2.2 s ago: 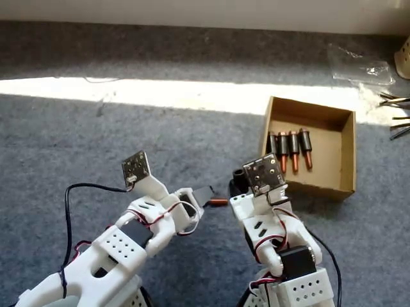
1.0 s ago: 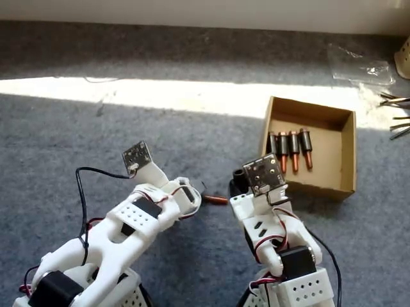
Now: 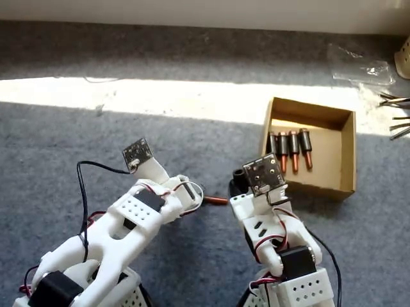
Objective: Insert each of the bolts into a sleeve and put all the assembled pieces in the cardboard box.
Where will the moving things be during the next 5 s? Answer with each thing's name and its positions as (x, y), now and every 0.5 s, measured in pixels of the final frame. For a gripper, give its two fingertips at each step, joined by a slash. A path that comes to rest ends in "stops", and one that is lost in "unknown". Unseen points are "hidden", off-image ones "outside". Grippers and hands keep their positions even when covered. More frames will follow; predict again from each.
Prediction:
copper bolt: (207, 199) (207, 199) (203, 200) (196, 201) (195, 202) (192, 202) (190, 203) (180, 201) (166, 193) hidden hidden
black sleeve: (240, 179) (240, 179) (240, 179) (240, 179) (240, 179) (240, 179) (240, 179) (238, 180) (231, 184) (226, 181) (214, 175)
left gripper: (190, 206)/(203, 189) (195, 209)/(208, 195) (195, 207)/(210, 196) (192, 204)/(206, 197) (190, 202)/(200, 197) (187, 201)/(197, 197) (184, 201)/(195, 198) (176, 196)/(187, 197) (165, 181)/(175, 187) (164, 159)/(174, 164) (160, 140)/(171, 144)
right gripper: (233, 182)/(247, 178) (233, 182)/(247, 178) (233, 182)/(247, 178) (233, 182)/(247, 178) (233, 182)/(247, 178) (233, 182)/(247, 178) (233, 182)/(247, 178) (231, 183)/(245, 179) (222, 187)/(237, 182) (218, 182)/(232, 178) (206, 176)/(220, 170)

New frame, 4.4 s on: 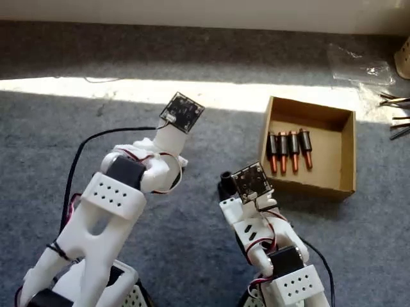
copper bolt: hidden hidden hidden (159, 113) (170, 117) (195, 131) (193, 136) (195, 139) (188, 136) stops
black sleeve: (228, 182) (217, 176) (205, 170) (193, 164) stops
left gripper: (165, 162)/(175, 168) (161, 143)/(172, 148) (157, 125)/(169, 128) (152, 106)/(166, 108) (158, 106)/(173, 106) (187, 124)/(202, 127) (186, 126)/(201, 130) (188, 129)/(202, 134) (181, 126)/(195, 130) (177, 125)/(192, 129) (177, 126)/(192, 129)
right gripper: (220, 184)/(234, 179) (209, 177)/(223, 172) (197, 171)/(211, 165) (185, 165)/(199, 157) stops

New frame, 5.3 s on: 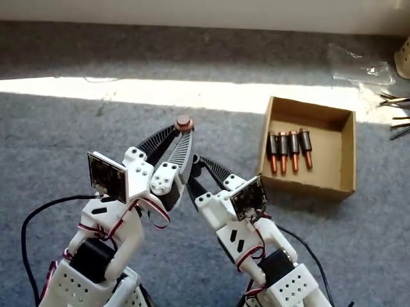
copper bolt: (186, 134) (193, 144) (193, 148) (191, 154) (193, 154) (193, 156) (193, 157) (193, 157) (195, 161) (197, 164) (208, 161)
black sleeve: (195, 165) (195, 166) (195, 166) (193, 166) (193, 165) (193, 164) (193, 164) (194, 163) (196, 163) (198, 162) (208, 159)
left gripper: (177, 126)/(192, 129) (186, 136)/(199, 139) (187, 141)/(201, 144) (183, 146)/(197, 149) (186, 146)/(203, 150) (186, 148)/(204, 152) (185, 149)/(205, 154) (183, 148)/(209, 156) (181, 145)/(206, 153) (179, 142)/(203, 151) (134, 124)/(146, 124)
right gripper: (186, 165)/(201, 157) (186, 165)/(201, 157) (187, 166)/(202, 159) (186, 165)/(200, 158) (186, 165)/(201, 157) (185, 165)/(201, 157) (185, 164)/(201, 157) (186, 164)/(201, 157) (188, 163)/(203, 156) (190, 162)/(204, 155) (200, 156)/(215, 150)

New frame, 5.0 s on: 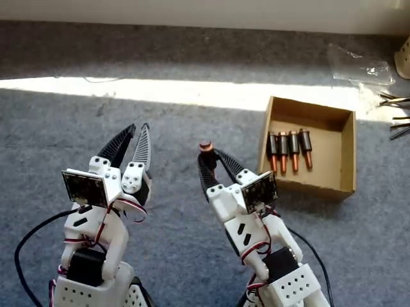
copper bolt: (208, 161) (245, 168) (281, 153) (297, 139) (317, 146) (322, 148) (326, 154) (330, 161) (334, 166) hidden hidden
black sleeve: (208, 159) (245, 165) (280, 149) (296, 132) hidden hidden hidden hidden hidden hidden hidden
left gripper: (134, 124)/(146, 124) (140, 138)/(143, 138) (130, 156)/(133, 156) (127, 170)/(131, 170) (127, 170)/(131, 170) (128, 174)/(133, 174) (128, 172)/(133, 172) (128, 171)/(133, 171) (127, 169)/(131, 169) (121, 165)/(125, 165) (116, 162)/(120, 162)
right gripper: (200, 156)/(215, 150) (236, 165)/(251, 162) (270, 150)/(289, 148) (288, 136)/(304, 136) (310, 141)/(324, 142) (316, 143)/(330, 144) (313, 143)/(332, 144) (311, 142)/(333, 144) (308, 139)/(334, 141) (305, 122)/(334, 123) (304, 114)/(337, 114)

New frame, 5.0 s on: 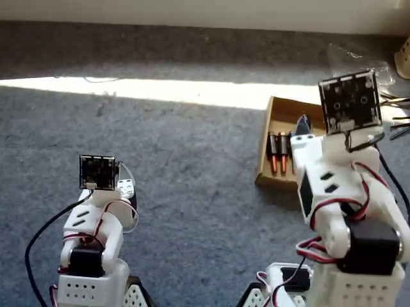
left gripper: (116, 162)/(120, 162) (116, 162)/(120, 162) (116, 162)/(120, 162) (117, 165)/(121, 165) (118, 170)/(123, 170) (120, 185)/(124, 185) (120, 208)/(125, 208) (120, 214)/(125, 214) stops
right gripper: (304, 114)/(337, 114) (296, 140)/(327, 137) (288, 162)/(316, 157) (275, 182)/(290, 179) (271, 189)/(280, 187) (268, 202)/(275, 200) (268, 209)/(274, 207) (269, 213)/(274, 213) stops

